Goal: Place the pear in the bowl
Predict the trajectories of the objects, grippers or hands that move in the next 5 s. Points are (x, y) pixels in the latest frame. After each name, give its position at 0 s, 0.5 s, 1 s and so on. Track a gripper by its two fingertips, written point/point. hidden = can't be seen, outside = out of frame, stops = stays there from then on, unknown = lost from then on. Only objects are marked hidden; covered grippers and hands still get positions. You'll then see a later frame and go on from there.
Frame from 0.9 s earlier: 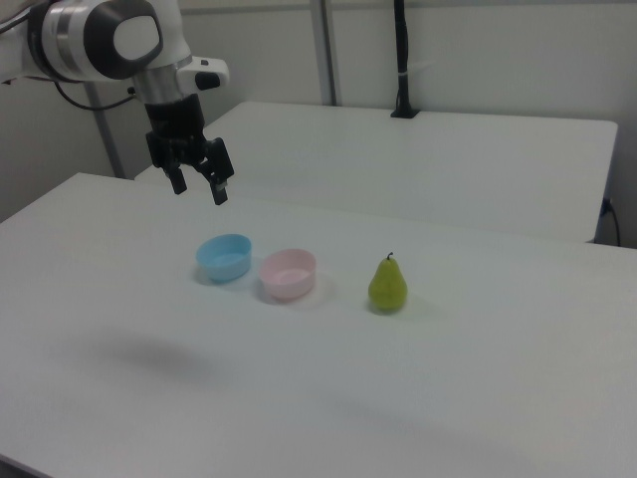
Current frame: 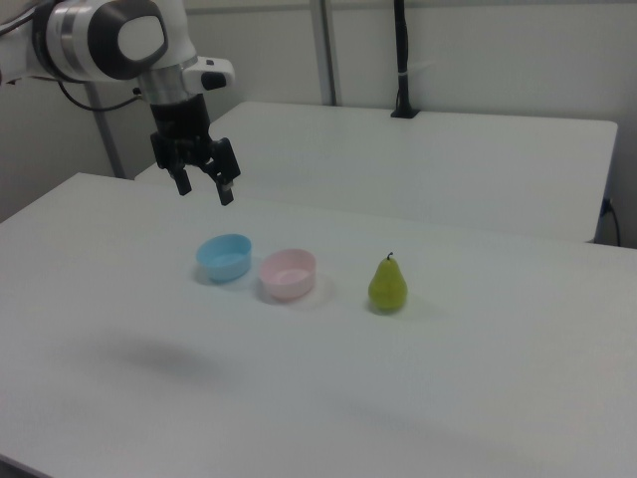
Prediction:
green pear: (388, 286) (388, 286) (388, 286) (388, 286) (389, 285) (389, 285) (393, 270) (369, 237) (314, 198) (288, 214) (271, 235)
gripper: (227, 202)/(189, 194) (299, 204)/(259, 195) (366, 236)/(327, 226) (400, 275)/(362, 266) (410, 289)/(372, 279) (409, 284)/(383, 277) (411, 277)/(385, 271) (409, 235)/(382, 229) (338, 194)/(314, 188) (288, 215)/(266, 207) (290, 236)/(269, 229)

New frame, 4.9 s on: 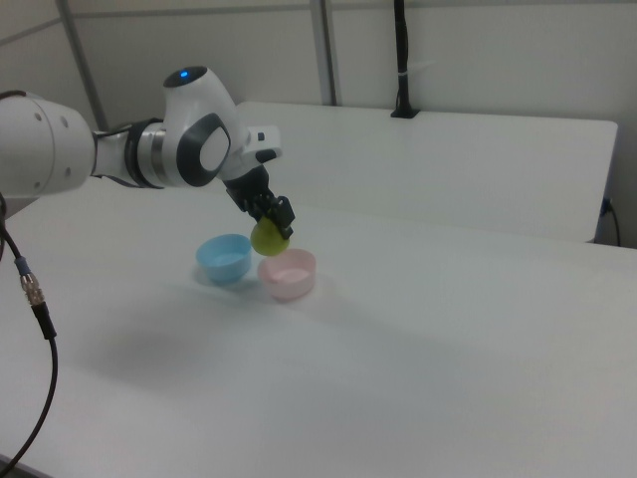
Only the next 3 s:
green pear: (270, 233) (279, 246) (285, 258) (288, 267) stops
gripper: (288, 235)/(267, 227) (297, 248)/(276, 241) (304, 261)/(283, 254) (308, 260)/(279, 251) (298, 224)/(267, 215) (264, 213)/(232, 206) (223, 206)/(187, 196)

